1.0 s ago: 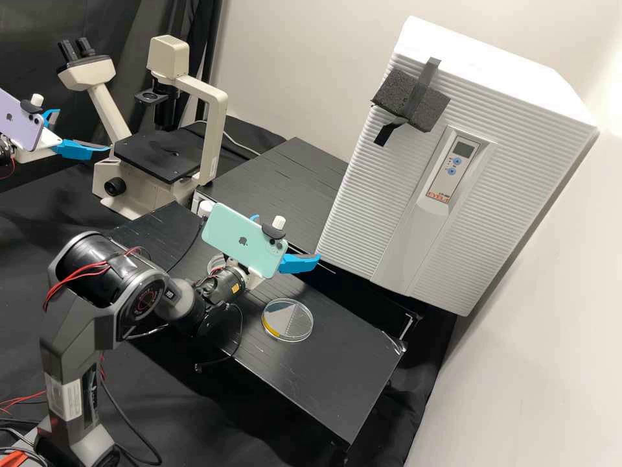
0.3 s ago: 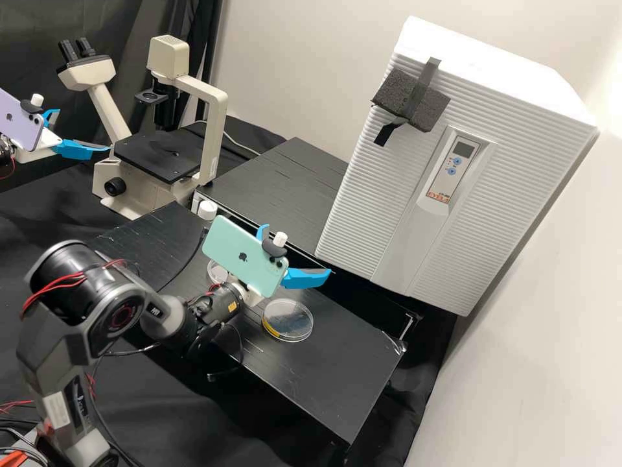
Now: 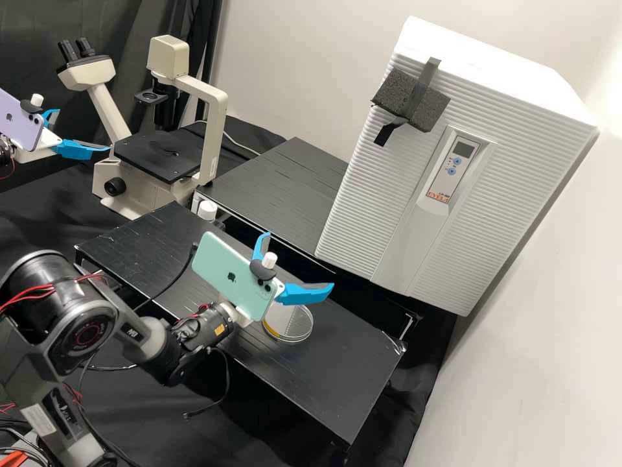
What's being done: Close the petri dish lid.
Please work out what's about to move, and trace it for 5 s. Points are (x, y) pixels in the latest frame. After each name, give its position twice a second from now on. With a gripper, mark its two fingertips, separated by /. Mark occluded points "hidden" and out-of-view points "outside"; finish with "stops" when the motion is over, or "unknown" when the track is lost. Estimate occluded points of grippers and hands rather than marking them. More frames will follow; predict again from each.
clear petri dish lid with yellow tape: (288, 320) (288, 320) (288, 320) (288, 320) (288, 320) (288, 320) (288, 320) (286, 315) (283, 312) (280, 306) (269, 285)
robot's right gripper: (326, 290)/(264, 239) (311, 322)/(250, 268) (296, 311)/(232, 264) (305, 325)/(245, 275) (309, 334)/(249, 283) (309, 339)/(250, 288) (303, 329)/(262, 295) (303, 329)/(262, 295) (301, 328)/(260, 293) (299, 325)/(258, 291) (292, 298)/(248, 264)

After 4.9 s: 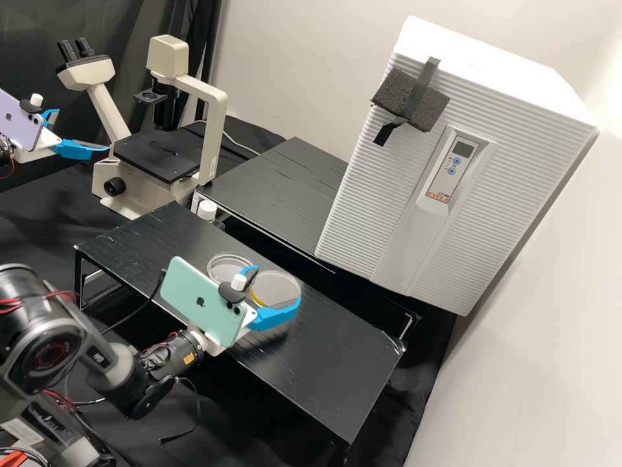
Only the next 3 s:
clear petri dish lid with yellow tape: (275, 291) (244, 261) (232, 257) (226, 261) (233, 267) stops
robot's right gripper: (294, 307)/(251, 273) (265, 273)/(217, 244) (253, 265)/(206, 240) (248, 268)/(201, 244) (255, 274)/(209, 250) (264, 285)/(198, 250) (263, 283)/(194, 246)

